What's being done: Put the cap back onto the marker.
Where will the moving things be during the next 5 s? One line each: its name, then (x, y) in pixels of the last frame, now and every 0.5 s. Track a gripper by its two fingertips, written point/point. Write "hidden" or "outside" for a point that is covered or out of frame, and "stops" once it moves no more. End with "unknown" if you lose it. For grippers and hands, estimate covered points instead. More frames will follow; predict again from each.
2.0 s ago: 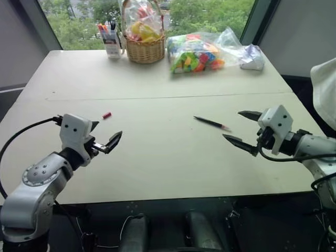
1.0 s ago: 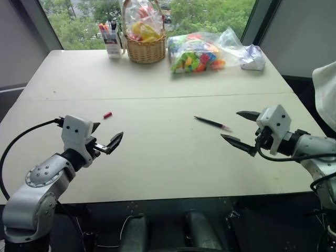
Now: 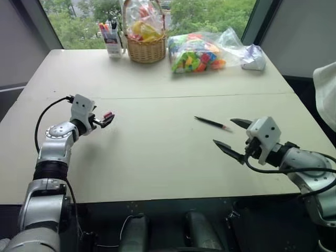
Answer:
red marker cap: (108, 115) (108, 115) (109, 115) (111, 115) (116, 117) (131, 122) (134, 123) (133, 123) (133, 123) (137, 125) (148, 126)
black marker: (213, 123) (213, 123) (213, 123) (213, 123) (213, 123) (213, 123) (213, 123) (213, 123) (213, 123) (210, 122) (205, 116)
left gripper: (97, 106)/(114, 114) (99, 110)/(116, 118) (103, 112)/(116, 118) (110, 114)/(114, 117) (115, 115)/(118, 118) (131, 120)/(133, 124) (133, 121)/(137, 125) (133, 121)/(136, 125) (132, 121)/(135, 125) (136, 123)/(139, 127) (148, 124)/(150, 128)
right gripper: (230, 120)/(213, 140) (231, 121)/(214, 141) (232, 121)/(214, 141) (232, 121)/(215, 141) (233, 119)/(215, 139) (228, 114)/(214, 133) (222, 114)/(212, 131) (218, 117)/(210, 130) (215, 119)/(209, 130) (211, 121)/(209, 124) (206, 113)/(205, 118)

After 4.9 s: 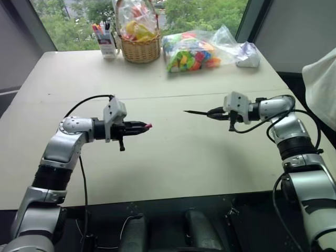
red marker cap: (146, 127) (152, 125) (155, 128) (158, 130) (160, 130) (162, 131) (162, 133) (162, 133) (162, 134) (161, 136) (186, 129)
black marker: (206, 114) (198, 123) (193, 126) (190, 127) (189, 128) (187, 129) (185, 131) (184, 131) (183, 133) (183, 135) (204, 131)
left gripper: (147, 124)/(149, 129) (153, 123)/(154, 128) (156, 126)/(157, 131) (159, 127)/(160, 132) (161, 127)/(162, 133) (164, 128)/(164, 133) (163, 130)/(164, 135) (163, 130)/(163, 135) (163, 131)/(163, 136) (162, 133)/(163, 138) (159, 130)/(162, 137)
right gripper: (208, 111)/(206, 116) (200, 121)/(200, 125) (195, 123)/(195, 128) (192, 125)/(192, 129) (191, 125)/(191, 130) (190, 127)/(190, 131) (187, 128)/(187, 133) (186, 129)/(186, 133) (185, 130)/(185, 135) (185, 132)/(185, 137) (206, 129)/(205, 134)

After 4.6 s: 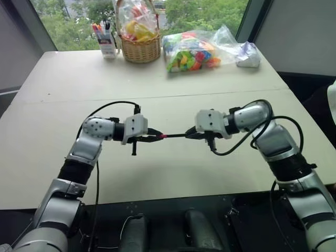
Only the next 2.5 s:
red marker cap: (161, 137) (192, 127) (224, 117) (245, 112) (239, 114) (234, 117)
black marker: (183, 135) (209, 130) (235, 125) (251, 124) (247, 127) (242, 129)
left gripper: (162, 133)/(163, 139) (158, 129)/(162, 137) (155, 124)/(161, 136) (152, 120)/(160, 134) (157, 115)/(164, 132) (160, 112)/(167, 131)
right gripper: (185, 132)/(185, 138) (211, 129)/(210, 133) (237, 125)/(235, 129) (254, 125)/(251, 129) (252, 126)/(245, 130) (251, 123)/(236, 132)

